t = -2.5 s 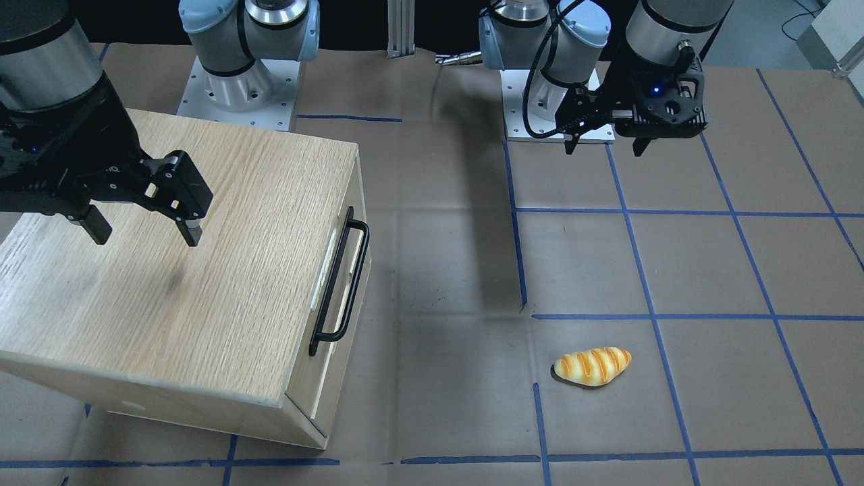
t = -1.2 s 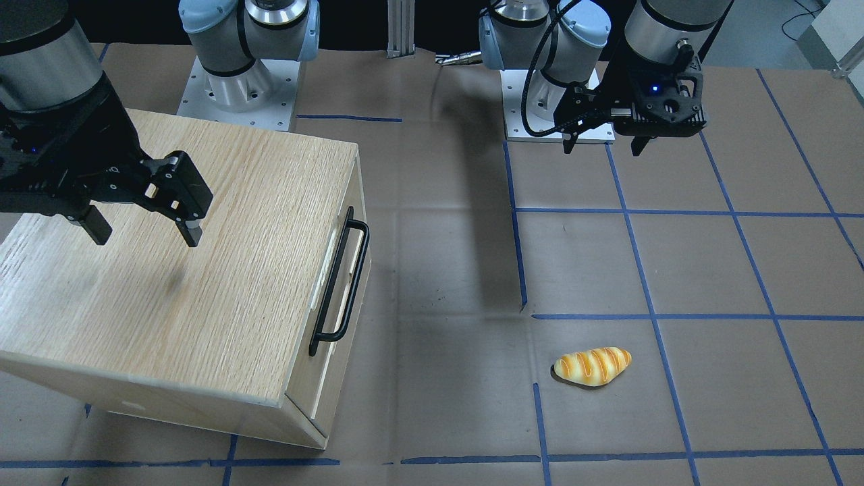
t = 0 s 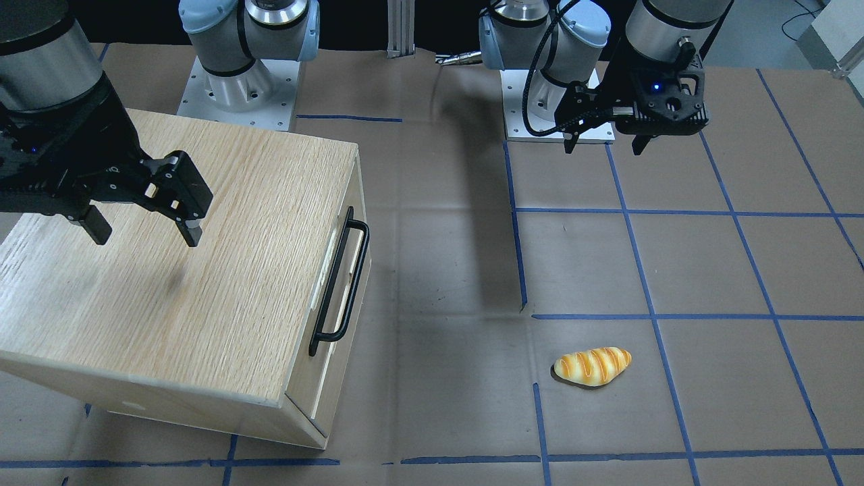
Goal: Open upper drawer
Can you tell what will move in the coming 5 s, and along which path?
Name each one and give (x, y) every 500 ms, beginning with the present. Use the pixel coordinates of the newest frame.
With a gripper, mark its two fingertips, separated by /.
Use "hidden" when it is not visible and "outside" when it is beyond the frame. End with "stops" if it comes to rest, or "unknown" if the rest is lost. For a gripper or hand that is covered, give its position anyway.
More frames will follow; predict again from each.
robot's left gripper: (632, 153)/(569, 152) (631, 162)/(568, 162) (589, 216)/(524, 209) (506, 263)/(438, 245) (445, 280)/(379, 259) (422, 293)/(358, 272) (411, 295)/(349, 274) (404, 295)/(347, 276) (398, 295)/(351, 279) (393, 293)/(356, 280) (392, 287)/(363, 277)

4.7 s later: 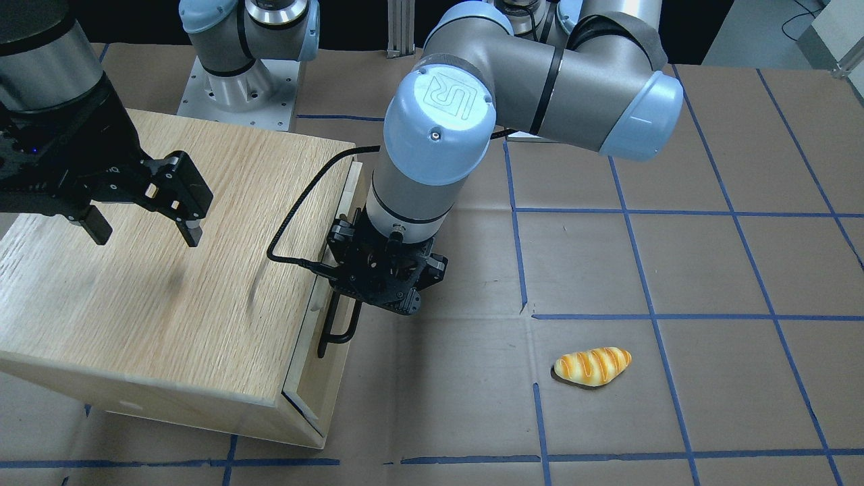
wooden upper drawer with black handle: (335, 283) (338, 285) (341, 287) (347, 290) (356, 294) (365, 297) (373, 299) stops
robot's left gripper: (393, 292)/(358, 280) (393, 285)/(366, 276) (395, 284)/(373, 276) (403, 283)/(386, 276) (420, 284)/(409, 280) (446, 292)/(435, 289) (463, 296)/(451, 293) (470, 297)/(457, 294) (492, 285)/(451, 274) (541, 251)/(476, 237) (629, 230)/(557, 220)

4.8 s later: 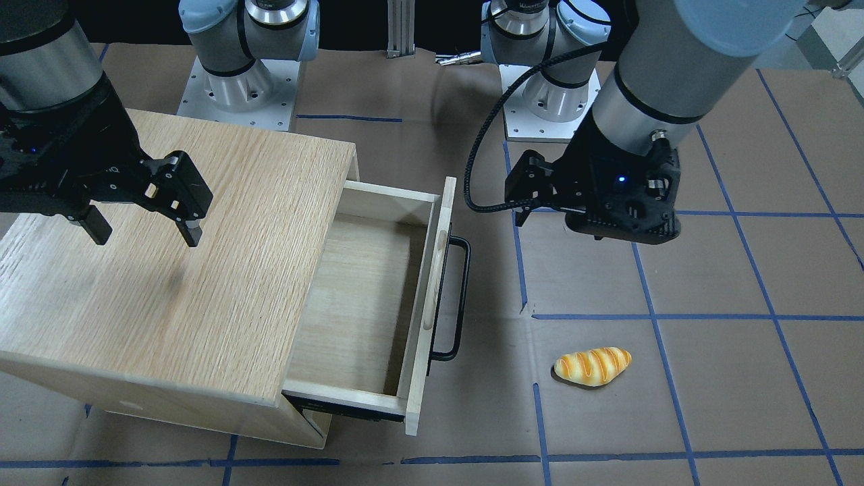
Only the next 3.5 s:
robot's left gripper: (593, 236)/(522, 224) (673, 215)/(601, 209) (677, 178)/(611, 178) (666, 173)/(603, 174) (674, 176)/(609, 176) stops

